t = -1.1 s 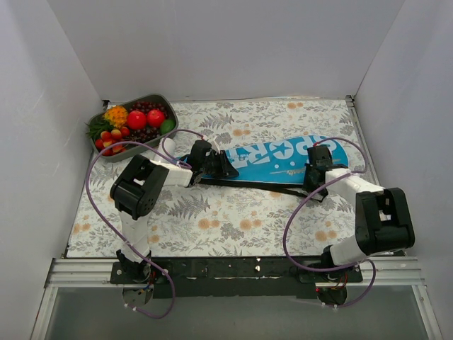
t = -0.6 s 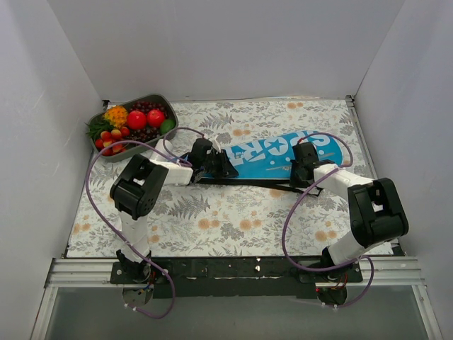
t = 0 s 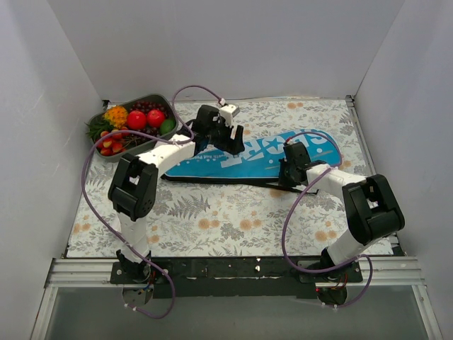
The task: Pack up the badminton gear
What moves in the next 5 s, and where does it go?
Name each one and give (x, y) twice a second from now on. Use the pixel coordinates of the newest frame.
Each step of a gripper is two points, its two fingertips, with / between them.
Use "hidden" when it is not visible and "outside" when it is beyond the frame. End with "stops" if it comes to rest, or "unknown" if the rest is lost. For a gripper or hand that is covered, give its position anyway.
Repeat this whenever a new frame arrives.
blue badminton racket bag: (262, 158) (263, 160) (266, 162) (272, 165) (282, 176) (283, 182) (282, 185) (259, 174) (229, 164) (227, 163) (224, 162)
robot's left gripper: (230, 143)/(244, 149) (230, 157)/(242, 167) (241, 161)/(242, 163) (248, 168)/(249, 169) (258, 179)/(260, 180) (257, 188)/(259, 188) (261, 193)/(262, 192) (239, 183)/(240, 182) (222, 174)/(223, 173) (217, 170)/(218, 169) (217, 174)/(231, 169)
robot's right gripper: (280, 184)/(280, 184) (277, 189)/(277, 189) (276, 189)/(276, 189) (272, 190)/(272, 190) (254, 202)/(254, 202) (241, 214)/(241, 214) (236, 231)/(236, 231) (236, 251)/(236, 251) (237, 257)/(237, 257) (231, 268)/(243, 256) (242, 219)/(264, 210)

